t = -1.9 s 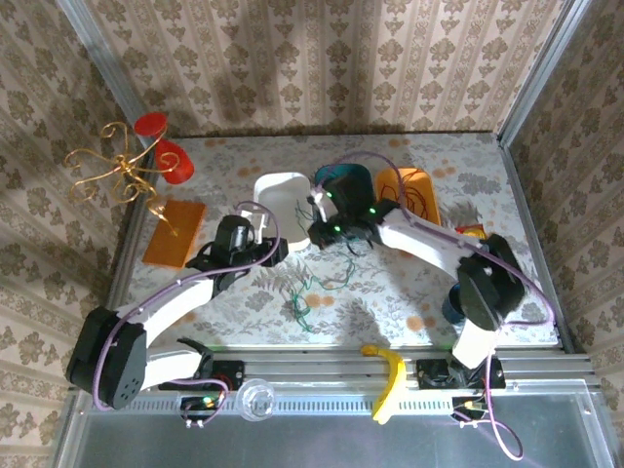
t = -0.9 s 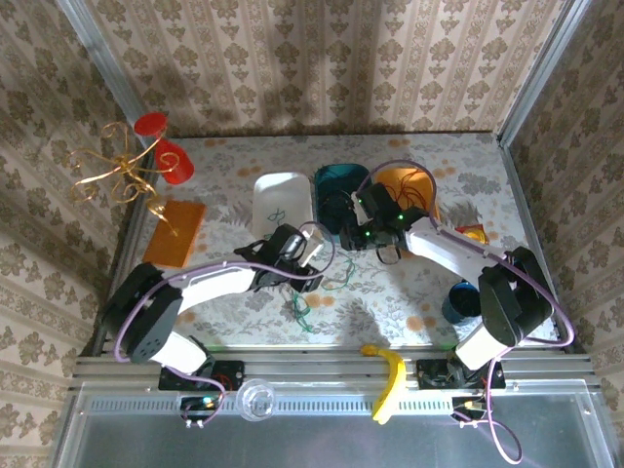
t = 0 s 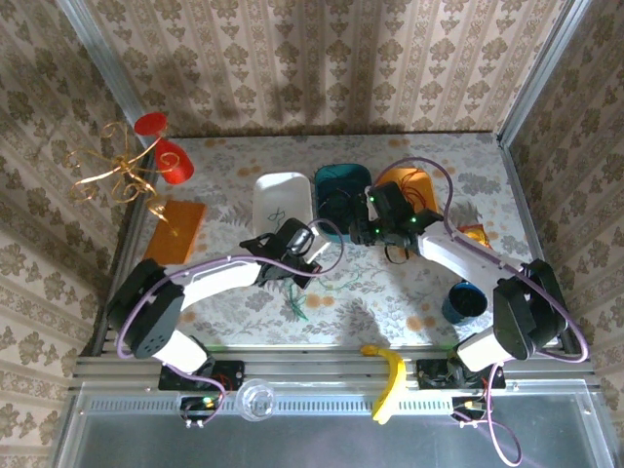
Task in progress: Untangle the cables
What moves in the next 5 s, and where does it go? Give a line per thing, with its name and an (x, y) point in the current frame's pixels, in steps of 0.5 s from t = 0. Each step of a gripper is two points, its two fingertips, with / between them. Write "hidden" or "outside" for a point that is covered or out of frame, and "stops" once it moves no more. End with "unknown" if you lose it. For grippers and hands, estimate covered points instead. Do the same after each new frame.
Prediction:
green cable: (326, 282) (333, 250) (323, 256) (313, 252) (318, 240) (317, 239) (308, 231) (297, 217) (287, 203) (289, 198) (285, 211)
green cable: (296, 300) (303, 269) (309, 274) (308, 274) (307, 273) (305, 270) (311, 258) (346, 243) (397, 265) (408, 285) (408, 285)
robot's left gripper: (315, 271)/(315, 271) (319, 239)/(319, 239) (316, 240)/(316, 240) (306, 241)/(307, 241) (305, 236)/(305, 236) (304, 237)/(304, 237) (289, 228)/(290, 228) (271, 219)/(271, 219) (262, 209)/(262, 209) (264, 180)/(265, 180) (263, 197)/(275, 192)
robot's right gripper: (355, 233)/(368, 231) (360, 229)/(373, 228) (355, 258)/(370, 251) (360, 265)/(381, 254) (314, 301)/(329, 284) (311, 292)/(320, 280) (332, 277)/(335, 274) (382, 255)/(386, 255) (408, 241)/(411, 243) (408, 239)/(412, 240) (405, 246)/(416, 249)

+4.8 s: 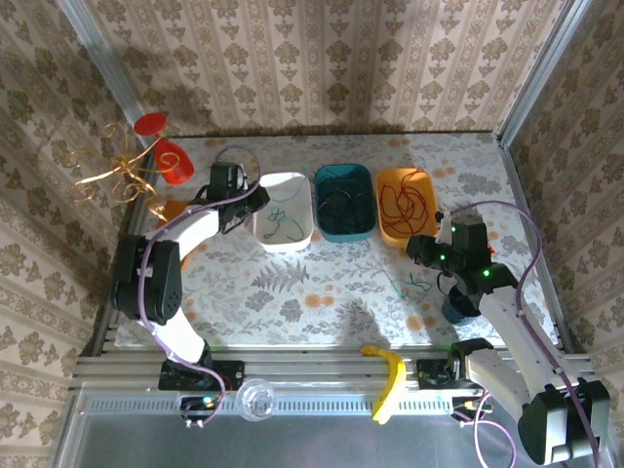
green cable: (408, 285) (408, 285) (408, 285) (408, 286) (408, 286) (408, 289) (409, 294) (409, 295) (409, 297) (385, 288) (281, 218)
robot's left gripper: (266, 197)/(267, 197) (261, 177)/(278, 172) (252, 198)/(270, 193) (251, 198)/(269, 192) (247, 197)/(265, 191) (246, 199)/(264, 193) (247, 200)/(264, 194) (247, 200)/(265, 193) (246, 201)/(264, 194) (246, 201)/(263, 194) (241, 216)/(258, 209)
robot's right gripper: (408, 244)/(413, 245) (390, 259)/(405, 261) (386, 273)/(405, 273) (388, 281)/(409, 278) (388, 290)/(407, 287) (388, 290)/(407, 288) (391, 295)/(410, 292) (390, 301)/(410, 299) (390, 305)/(396, 304) (383, 289)/(384, 288) (287, 217)/(287, 217)

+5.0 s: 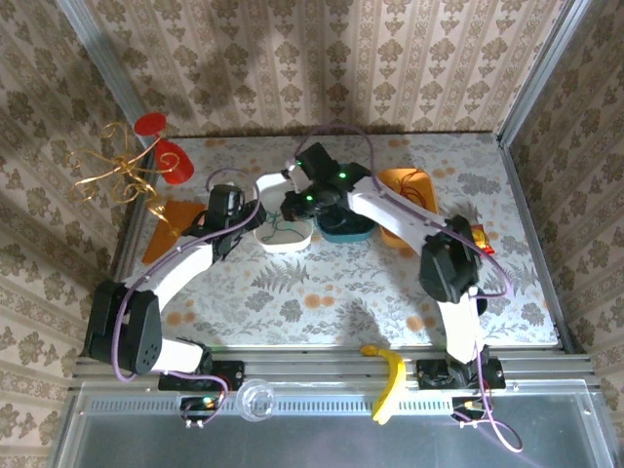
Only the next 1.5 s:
robot's left gripper: (241, 217)/(258, 209) (214, 216)/(246, 204) (165, 228)/(201, 216) (175, 236)/(209, 230)
robot's right gripper: (286, 217)/(286, 217) (296, 209)/(317, 203) (417, 224)/(456, 221) (426, 222)/(462, 223)

